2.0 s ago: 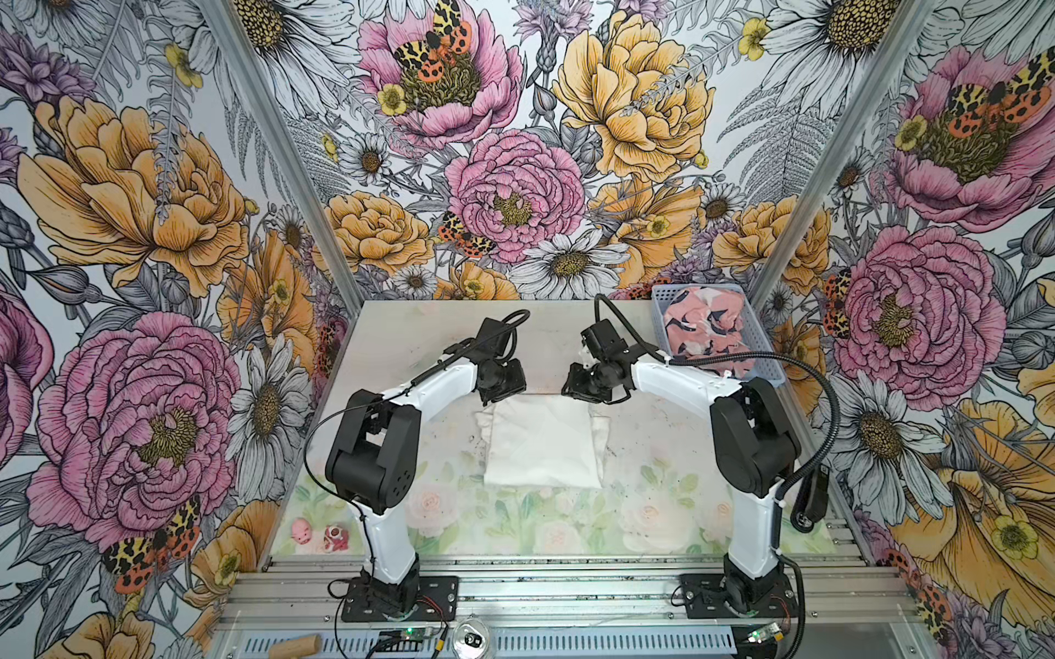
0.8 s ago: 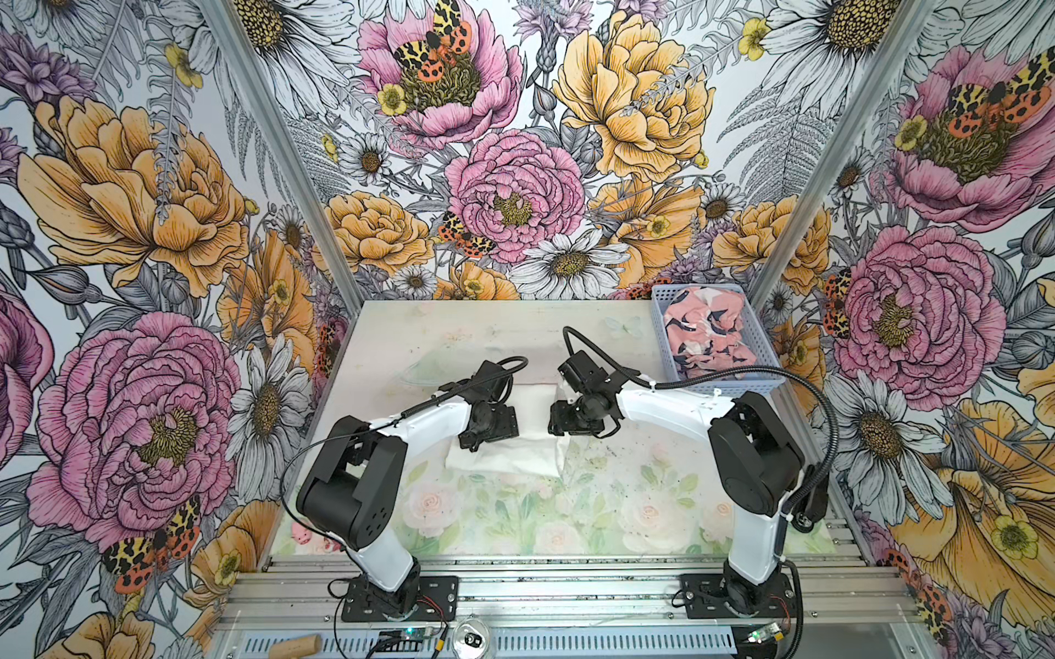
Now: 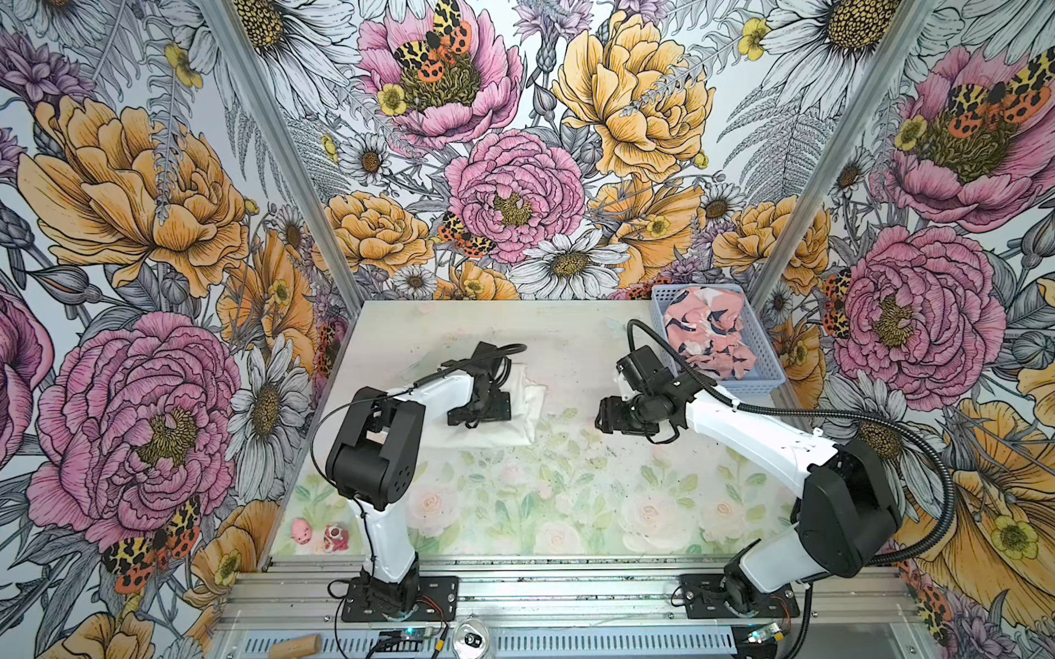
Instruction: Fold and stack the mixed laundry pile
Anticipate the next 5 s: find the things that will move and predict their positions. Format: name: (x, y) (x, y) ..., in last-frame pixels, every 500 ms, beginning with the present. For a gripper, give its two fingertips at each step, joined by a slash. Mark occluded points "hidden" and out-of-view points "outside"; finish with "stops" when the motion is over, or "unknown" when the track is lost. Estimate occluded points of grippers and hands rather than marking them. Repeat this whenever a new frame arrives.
white folded cloth: (488, 405) (418, 401) (406, 405) stops
pink shark-print shorts: (707, 331) (707, 331) (707, 331) (707, 332) (696, 333) (637, 341) (572, 400) (567, 394) (567, 392) (552, 422) (549, 427)
left gripper: (480, 422)/(486, 420) (418, 414)/(423, 411) (407, 418)/(414, 415) (460, 399)/(468, 391) (503, 400)/(507, 387) (510, 393)/(509, 379) (513, 411)/(512, 396) (569, 454)/(572, 442) (560, 449)/(566, 446) (510, 463)/(516, 458) (513, 459)/(520, 454)
right gripper: (605, 432)/(600, 420) (598, 420)/(593, 410) (643, 369)/(638, 359) (691, 339)/(684, 331) (688, 312)/(682, 305) (630, 279)/(628, 271) (569, 360)/(565, 350) (638, 412)/(633, 402) (650, 427)/(646, 416) (645, 424)/(642, 415) (627, 451)/(624, 443)

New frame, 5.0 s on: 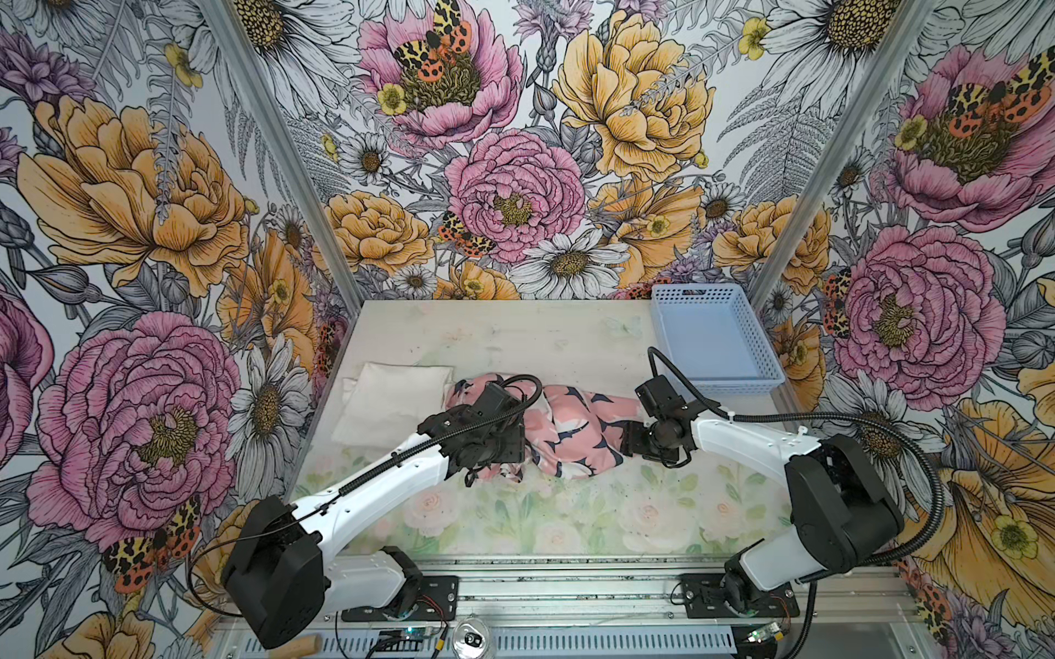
pink shark-print shorts: (549, 427) (552, 427) (570, 430) (588, 433) (574, 433) (560, 433) (561, 435) (574, 437) (586, 439) stops
left gripper: (513, 460)/(519, 455) (518, 456)/(524, 451) (508, 442)/(513, 437) (498, 428)/(501, 422) (484, 420)/(487, 412) (470, 412)/(472, 403) (468, 416)/(470, 406) (474, 428)/(476, 418) (480, 441)/(482, 431) (479, 421)/(481, 412) (476, 393)/(479, 385)
right gripper: (626, 451)/(623, 443) (641, 450)/(638, 442) (667, 432)/(664, 423) (692, 414)/(691, 405) (661, 421)/(658, 412) (629, 429)/(626, 419) (628, 444)/(624, 434) (648, 465)/(642, 455) (667, 485)/(661, 475) (668, 467)/(662, 458) (664, 440)/(658, 431)

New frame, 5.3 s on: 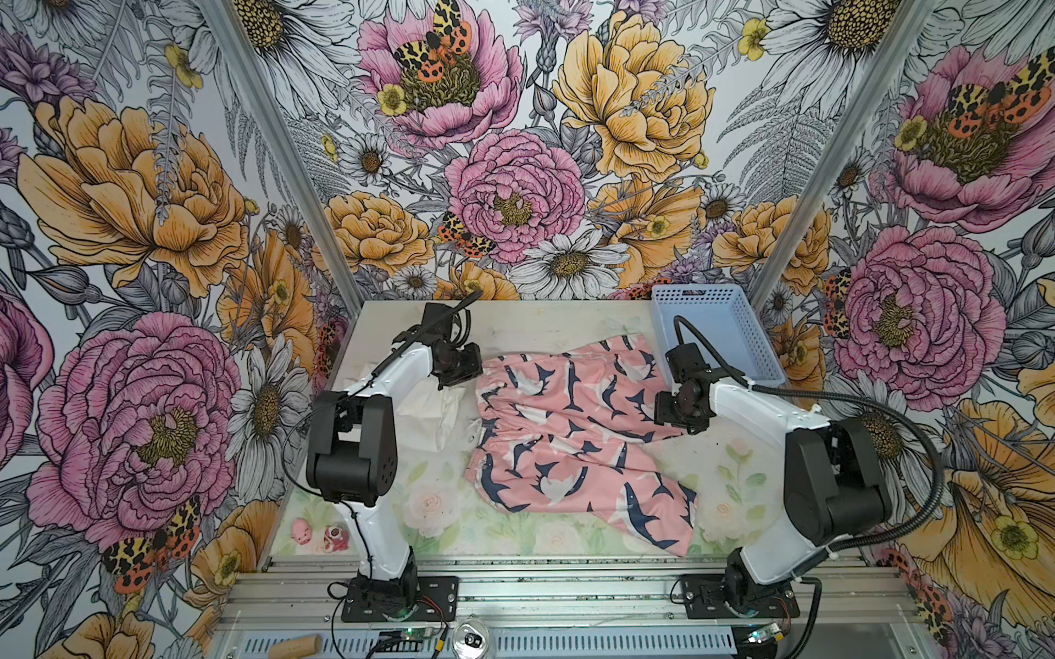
pink shark-print shorts: (580, 435) (577, 433) (575, 433) (575, 433) (577, 425) (579, 419) (578, 417) (574, 412) (572, 410) (575, 406) (577, 402)
left gripper: (475, 376)/(478, 369) (463, 389)/(468, 383) (458, 395)/(463, 386) (473, 453)/(475, 442) (474, 457)/(477, 448) (481, 465)/(485, 457) (485, 467)/(488, 460) (468, 436)/(471, 429) (459, 418)/(462, 411) (454, 407)/(457, 400) (450, 396)/(452, 389)
right gripper: (661, 423)/(656, 415) (657, 421)/(651, 413) (664, 440)/(659, 431) (670, 510)/(666, 500) (677, 469)/(674, 461) (677, 436)/(676, 430) (674, 420)/(672, 413) (671, 402)/(669, 396) (675, 415)/(674, 408) (680, 404)/(678, 398) (685, 394)/(683, 387)

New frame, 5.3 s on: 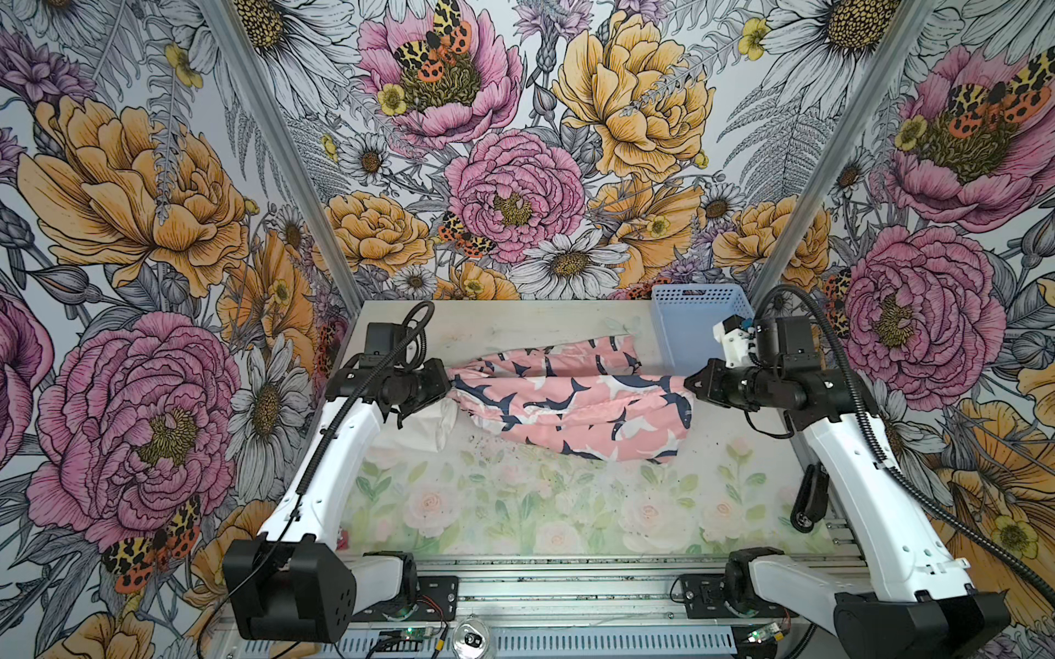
pink shark-print shorts: (579, 400) (572, 418) (566, 436) (569, 444) (576, 443) (577, 433) (572, 421) (563, 418) (558, 418) stops
left gripper: (447, 389)/(448, 382) (453, 433)/(455, 426) (459, 477)/(461, 470) (467, 502)/(468, 496) (471, 508)/(473, 501) (463, 490)/(465, 484) (457, 475)/(459, 468) (454, 466)/(455, 459) (452, 460)/(453, 454) (446, 463)/(451, 447) (467, 462)/(474, 445)
right gripper: (687, 387)/(686, 381) (695, 427)/(693, 420) (702, 467)/(701, 460) (722, 474)/(720, 467) (734, 445)/(732, 439) (696, 379)/(694, 373) (641, 325)/(638, 320) (617, 319)/(614, 314) (602, 322)/(598, 317) (596, 331)/(589, 323) (590, 347)/(582, 338)

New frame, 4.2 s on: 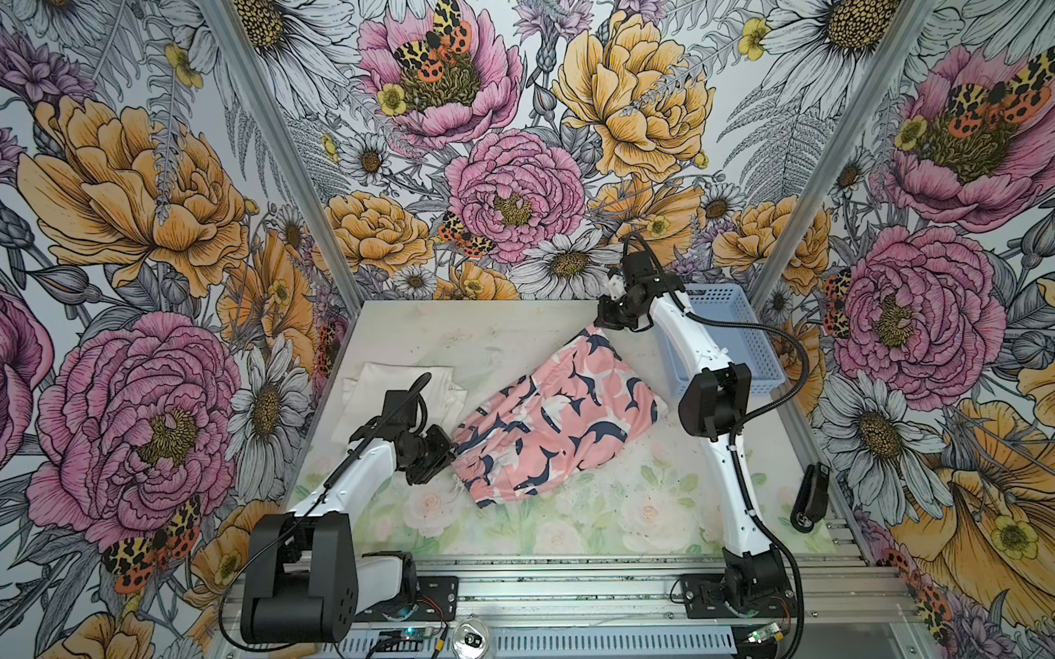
pink shark-print shorts: (557, 418) (552, 422) (552, 422) (551, 422) (549, 422) (549, 422) (549, 423) (549, 423) (562, 427) (575, 435) (580, 437)
left gripper: (452, 460)/(453, 453) (442, 465)/(450, 443) (484, 461)/(490, 446) (490, 438)/(498, 429) (482, 429)/(492, 422) (475, 433)/(485, 428) (478, 425)/(488, 420) (473, 442)/(482, 438) (483, 430)/(492, 428) (501, 406)/(507, 400) (475, 435)/(478, 421)
right gripper: (598, 326)/(595, 321) (595, 334)/(585, 325) (586, 355)/(579, 347) (597, 378)/(589, 370) (619, 395)/(612, 387) (644, 400)/(636, 394) (649, 405)/(643, 399) (632, 409)/(625, 403) (643, 436)/(635, 431) (661, 457)/(652, 451) (659, 444)/(650, 437)

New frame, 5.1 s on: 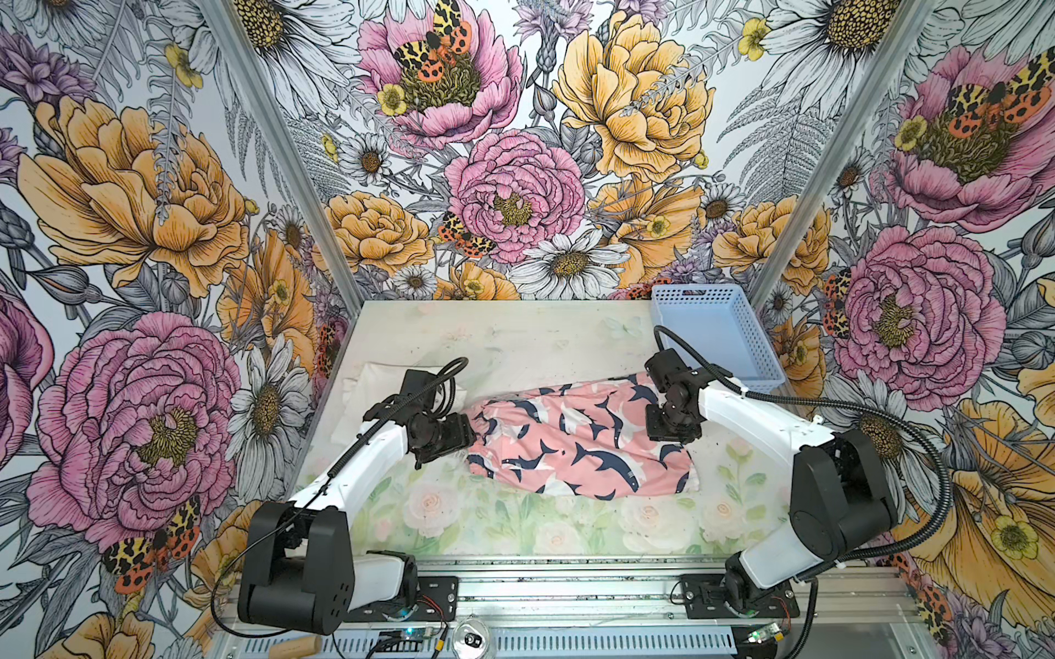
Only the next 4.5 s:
pink shark-print shorts: (580, 437) (581, 437) (582, 437) (582, 436) (582, 435) (576, 440) (555, 446) (539, 448) (542, 447) (552, 446)
left gripper: (468, 443)/(470, 428) (471, 439)/(476, 428) (474, 436)/(482, 428) (475, 433)/(483, 427) (475, 430)/(483, 424) (466, 425)/(474, 421) (456, 420)/(464, 417) (453, 418)/(461, 415) (470, 414)/(478, 410) (503, 403)/(512, 398)
right gripper: (658, 440)/(649, 433) (655, 438)/(647, 431) (653, 435)/(645, 429) (652, 434)/(643, 428) (650, 434)/(642, 428) (614, 436)/(608, 430) (541, 441)/(535, 435) (520, 440)/(513, 433) (571, 449)/(564, 443) (605, 476)/(599, 470)

